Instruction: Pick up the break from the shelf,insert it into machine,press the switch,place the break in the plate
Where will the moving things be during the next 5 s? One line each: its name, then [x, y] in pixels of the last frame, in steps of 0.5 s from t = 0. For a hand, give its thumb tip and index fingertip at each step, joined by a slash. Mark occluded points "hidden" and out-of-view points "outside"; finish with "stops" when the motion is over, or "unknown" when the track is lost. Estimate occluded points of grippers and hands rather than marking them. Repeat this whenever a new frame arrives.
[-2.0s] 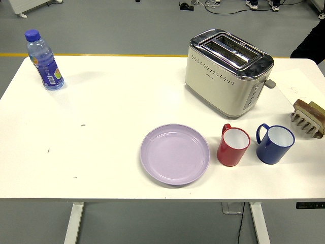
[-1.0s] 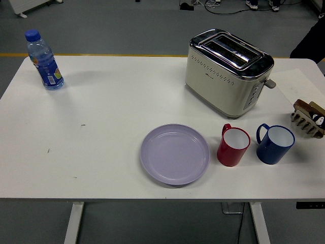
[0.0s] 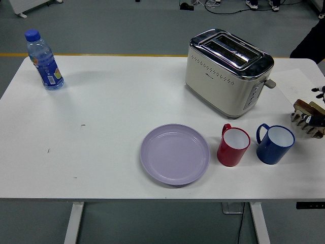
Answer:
slice of bread: [310, 117] [310, 117] [310, 116] [311, 114] [312, 105] [316, 87] [313, 50] [296, 23] [257, 26] [243, 26] [239, 31]
right robot hand: [302, 115]/[312, 90] [304, 117]/[311, 97] [302, 117]/[308, 100] [309, 111]/[312, 99] [316, 98]/[319, 89] [323, 78]/[324, 69] [324, 38]/[324, 27] [305, 7]/[308, 2] [263, 11]/[260, 2] [247, 12]/[248, 3] [242, 17]/[245, 8]

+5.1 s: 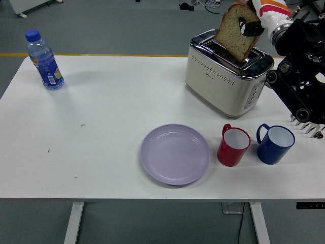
slice of bread: [238, 32] [238, 38] [234, 45] [227, 47] [224, 54] stops
right robot hand: [241, 18]/[245, 9] [242, 25]/[244, 14] [240, 34]/[243, 19] [233, 41]/[240, 9] [234, 34]/[242, 3] [245, 17]/[255, 0] [275, 8]/[282, 1] [282, 18]/[284, 13] [293, 59]/[292, 47] [295, 81]/[289, 73] [289, 87]/[281, 79]

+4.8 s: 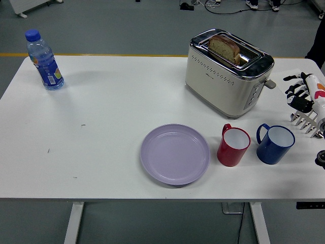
slice of bread: [222, 56] [222, 56] [222, 56] [222, 57] [221, 62] [221, 65] [220, 66] [221, 55] stops
grey toaster lever: [270, 84] [270, 84] [270, 84] [269, 85] [266, 91] [265, 94] [264, 97] [270, 84] stops
right robot hand: [291, 87]/[284, 79] [285, 86]/[277, 79] [283, 90]/[275, 85] [280, 90]/[272, 85] [278, 96]/[270, 91] [276, 99]/[268, 94] [275, 102]/[267, 97] [286, 97]/[279, 91] [309, 82]/[302, 76] [302, 52]/[307, 36] [265, 33]/[272, 10]

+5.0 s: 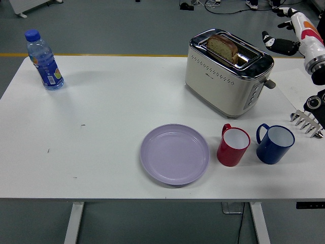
slice of bread: [221, 55] [221, 55] [221, 55] [221, 55] [221, 55] [221, 56] [223, 55] [229, 49] [242, 25] [224, 26] [183, 72]
right robot hand: [265, 33]/[272, 10] [236, 43]/[240, 17] [220, 42]/[224, 20] [213, 49]/[217, 26] [214, 52]/[218, 34] [212, 53]/[218, 35] [217, 47]/[220, 34] [227, 37]/[227, 26] [241, 12]/[241, 8] [228, 8]/[231, 2] [189, 51]/[193, 40]

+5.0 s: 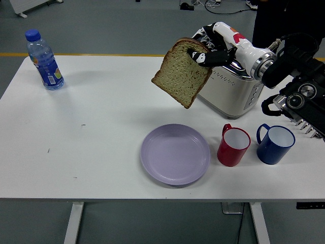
slice of bread: [183, 72] [172, 121] [173, 140] [174, 146] [174, 147] [175, 147] [176, 150] stops
right robot hand: [189, 51]/[193, 40] [176, 102]/[179, 91] [177, 121]/[178, 112] [178, 127]/[180, 118] [178, 129]/[178, 119] [176, 131]/[173, 115] [167, 124]/[164, 103] [197, 69]/[197, 48] [290, 45]/[293, 32] outside outside

